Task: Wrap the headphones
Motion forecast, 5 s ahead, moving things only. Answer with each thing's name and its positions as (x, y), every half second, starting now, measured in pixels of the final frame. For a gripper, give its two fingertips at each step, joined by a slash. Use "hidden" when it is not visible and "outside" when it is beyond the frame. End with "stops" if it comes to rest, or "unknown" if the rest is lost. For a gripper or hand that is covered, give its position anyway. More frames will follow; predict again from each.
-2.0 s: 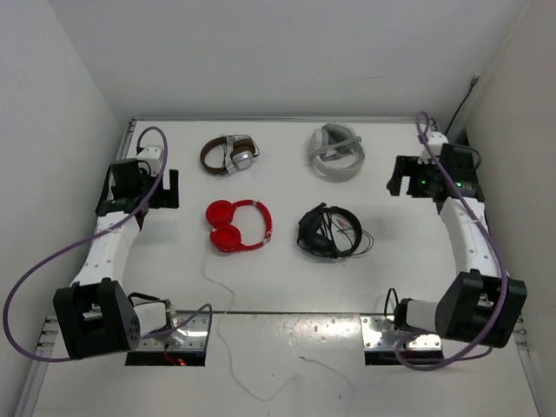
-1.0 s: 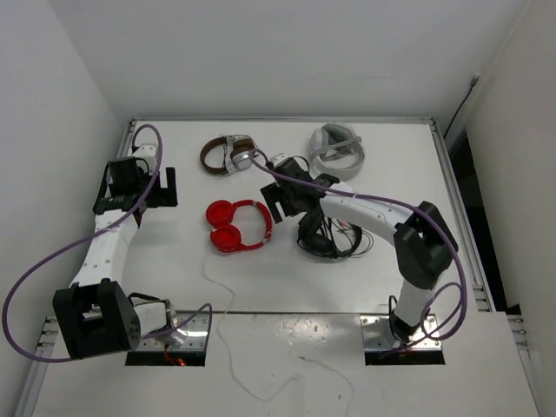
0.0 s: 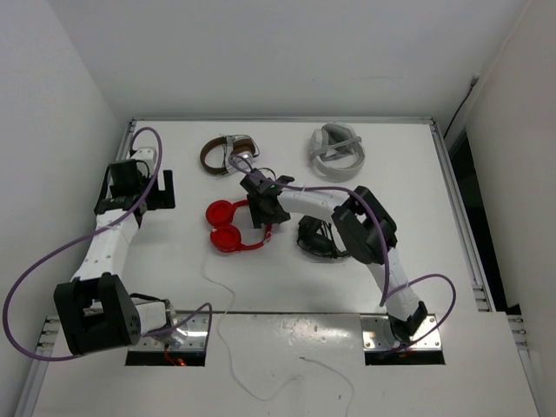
red headphones: (239, 226) (235, 227) (259, 185) (283, 156) (283, 145) (292, 143) stops
thin white headphone cable: (261, 347) (261, 347) (265, 333) (281, 318) (284, 309) (286, 306) stops
robot's left gripper: (140, 198)/(171, 198) (139, 199)/(170, 199) (156, 196)/(184, 203) (191, 205)/(214, 223) (232, 226)/(248, 246) (239, 233)/(259, 247) (249, 237)/(267, 250) (252, 245)/(267, 255) (257, 248)/(267, 256) (260, 246)/(271, 254) (266, 246)/(266, 246)
robot's right gripper: (262, 226)/(279, 221) (267, 222)/(268, 221) (293, 180)/(294, 180) (318, 160)/(319, 160) (320, 151)/(321, 152) (329, 151)/(331, 152) (329, 153)/(330, 153) (326, 155)/(327, 155) (325, 160)/(327, 161) stops

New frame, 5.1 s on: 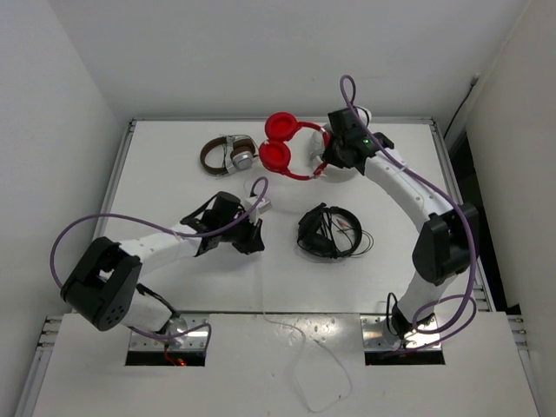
red headphones: (294, 146) (281, 164) (276, 183) (271, 200) (269, 205) (267, 206) (277, 209) (286, 192) (290, 184) (293, 181) (294, 179)
thin white headphone cable: (287, 304) (290, 297) (284, 285) (278, 270) (275, 261) (271, 253) (270, 256) (274, 251) (278, 249) stops
robot's left gripper: (265, 248)/(265, 248) (269, 228)/(269, 228) (261, 209)/(261, 209) (257, 194)/(257, 194) (246, 179)/(246, 179) (226, 167)/(226, 167) (230, 199)/(230, 199) (221, 218)/(230, 225) (246, 239)/(255, 247) (256, 248)/(266, 256) (261, 242)/(271, 251)
robot's right gripper: (328, 158)/(329, 159) (316, 169)/(317, 170) (313, 181)/(314, 181) (302, 189)/(304, 189) (303, 191)/(305, 190) (303, 191)/(304, 191) (310, 189)/(312, 188) (325, 178)/(326, 178) stops

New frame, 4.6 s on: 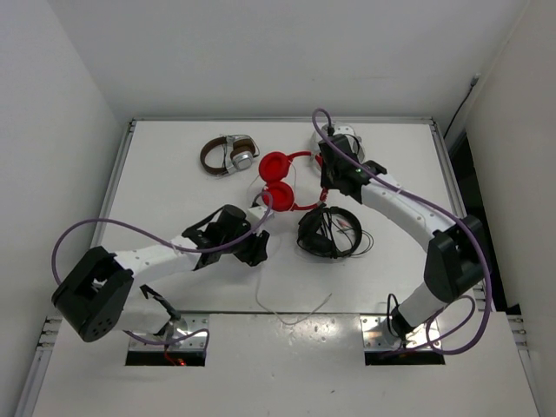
red headphones: (293, 181) (294, 179) (296, 177) (296, 177) (297, 177) (299, 176) (302, 173) (302, 173) (299, 176) (294, 189) (283, 196)
thin white headphone cable: (281, 247) (281, 246) (281, 245) (282, 245) (283, 245) (284, 244) (287, 240) (290, 237) (291, 236) (288, 222) (278, 218)
robot's left gripper: (258, 249)/(267, 257) (253, 233)/(264, 240) (237, 222)/(250, 224) (262, 241)/(273, 247) (273, 246)/(283, 255) (271, 245)/(280, 252) (286, 256)/(286, 256) (286, 284)/(286, 284) (285, 275)/(285, 275) (287, 213)/(287, 213) (276, 201)/(276, 201)
robot's right gripper: (328, 178)/(330, 178) (331, 178)/(332, 178) (332, 178)/(333, 178) (332, 178)/(333, 178) (332, 179)/(333, 179) (333, 179)/(335, 180) (337, 180)/(338, 180) (340, 176)/(342, 176) (334, 181)/(335, 181) (327, 189)/(329, 189) (312, 193)/(313, 193)

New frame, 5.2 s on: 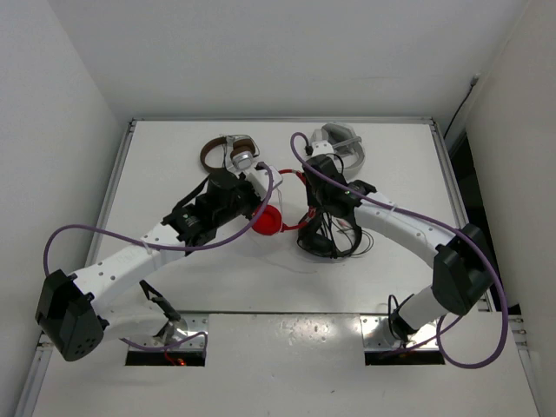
red headphones: (280, 202) (273, 223) (272, 218) (282, 208) (290, 189) (299, 184) (303, 181) stops
thin white headphone cable: (275, 215) (264, 215) (258, 214) (265, 210) (278, 204) (287, 201) (291, 199) (295, 198) stops
robot's left gripper: (265, 190)/(265, 190) (251, 177)/(251, 177) (237, 175)/(237, 175) (228, 182)/(231, 185) (231, 207)/(239, 213) (248, 239)/(261, 245) (260, 230)/(278, 233) (267, 233)/(285, 236) (269, 238)/(287, 242) (271, 237)/(289, 241) (272, 230)/(291, 234)
robot's right gripper: (312, 193)/(314, 193) (305, 203)/(306, 202) (306, 200)/(307, 199) (316, 191)/(318, 191) (327, 179)/(328, 179) (335, 180)/(337, 180) (338, 180)/(340, 180) stops

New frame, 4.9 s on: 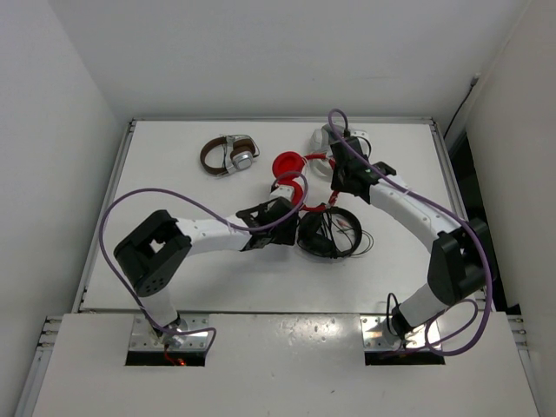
red headphones: (305, 182) (306, 179) (303, 183) (301, 182) (300, 183) (295, 189) (287, 199) (278, 202) (272, 202) (270, 208) (252, 217)
thin white headphone cable: (296, 198) (297, 197) (293, 201) (287, 204) (285, 203) (284, 198) (279, 200) (272, 199) (263, 197) (255, 206) (237, 220)
robot's left gripper: (273, 231)/(291, 235) (274, 229)/(293, 232) (258, 247)/(272, 251) (263, 251)/(264, 251) (263, 249)/(263, 249) (276, 232)/(276, 232) (272, 194)/(272, 194) (265, 165)/(265, 165) (249, 158)/(249, 158) (237, 180)/(237, 180) (225, 209)/(225, 209)
robot's right gripper: (340, 183)/(341, 183) (340, 182)/(341, 182) (340, 184)/(341, 184) (335, 185)/(336, 185) (335, 185)/(336, 185) (329, 186)/(331, 186) (320, 193)/(322, 193) (311, 194)/(313, 194) (307, 193)/(308, 192) (304, 196)/(305, 196) (285, 206)/(286, 206)

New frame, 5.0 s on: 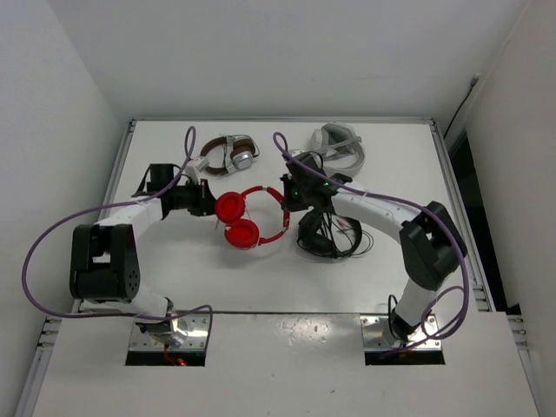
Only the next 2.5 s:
red headphones: (252, 217) (239, 224) (229, 218) (227, 212) stops
thin white headphone cable: (236, 220) (224, 230) (216, 224) (215, 219) stops
robot's left gripper: (225, 210)/(225, 210) (212, 223)/(212, 223) (205, 223)/(207, 223) (185, 226)/(189, 225) (164, 204)/(172, 204) (161, 196)/(184, 199)
robot's right gripper: (285, 206)/(286, 206) (268, 214)/(270, 214) (260, 212)/(261, 212) (253, 208)/(260, 208) (251, 208)/(272, 206) (335, 168)/(363, 162)

